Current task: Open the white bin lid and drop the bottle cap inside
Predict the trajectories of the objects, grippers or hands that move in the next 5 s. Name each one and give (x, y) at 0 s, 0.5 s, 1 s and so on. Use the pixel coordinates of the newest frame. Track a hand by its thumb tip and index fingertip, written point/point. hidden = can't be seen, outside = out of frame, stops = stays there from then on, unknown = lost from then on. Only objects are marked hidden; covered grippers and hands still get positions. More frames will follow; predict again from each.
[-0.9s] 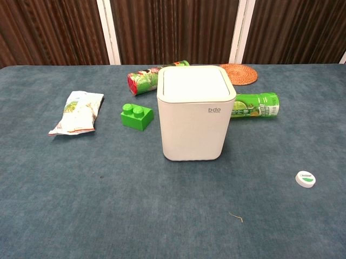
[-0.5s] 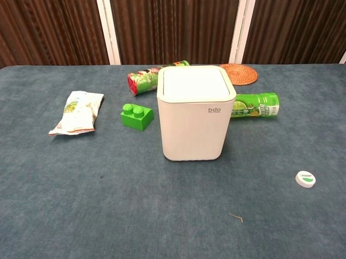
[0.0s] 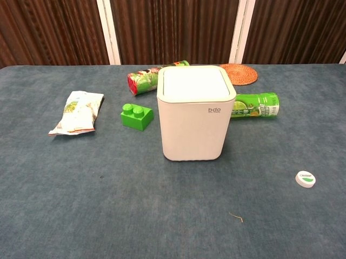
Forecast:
white bin lid: (195, 83) (195, 83) (195, 83) (195, 83) (195, 83) (196, 83) (198, 83) (197, 83) (197, 81) (194, 64) (193, 54)
five-fingered robot hand: outside outside (342, 86)/(290, 73) (284, 97)/(244, 87) (264, 95)/(227, 86) (261, 98)/(224, 89) (263, 99)/(227, 89) (266, 100)/(227, 89) (268, 96)/(227, 85) (306, 72)/(256, 55) (340, 97)/(305, 78)

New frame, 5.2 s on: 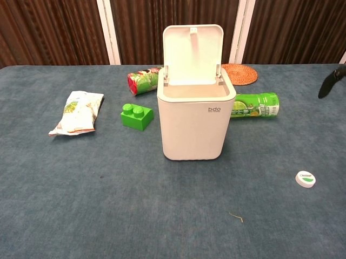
white bottle cap with green logo: (305, 179) (305, 179) (305, 179) (304, 178) (303, 177) (303, 158) (286, 108) (246, 77) hidden hidden hidden
five-fingered robot hand: (345, 116)/(321, 97) (343, 169)/(319, 143) (323, 178)/(305, 159) (312, 184)/(294, 165) (306, 186)/(293, 170) (305, 168)/(295, 152) (286, 119)/(277, 100) (245, 88)/(237, 69) (229, 87)/(211, 49) outside outside

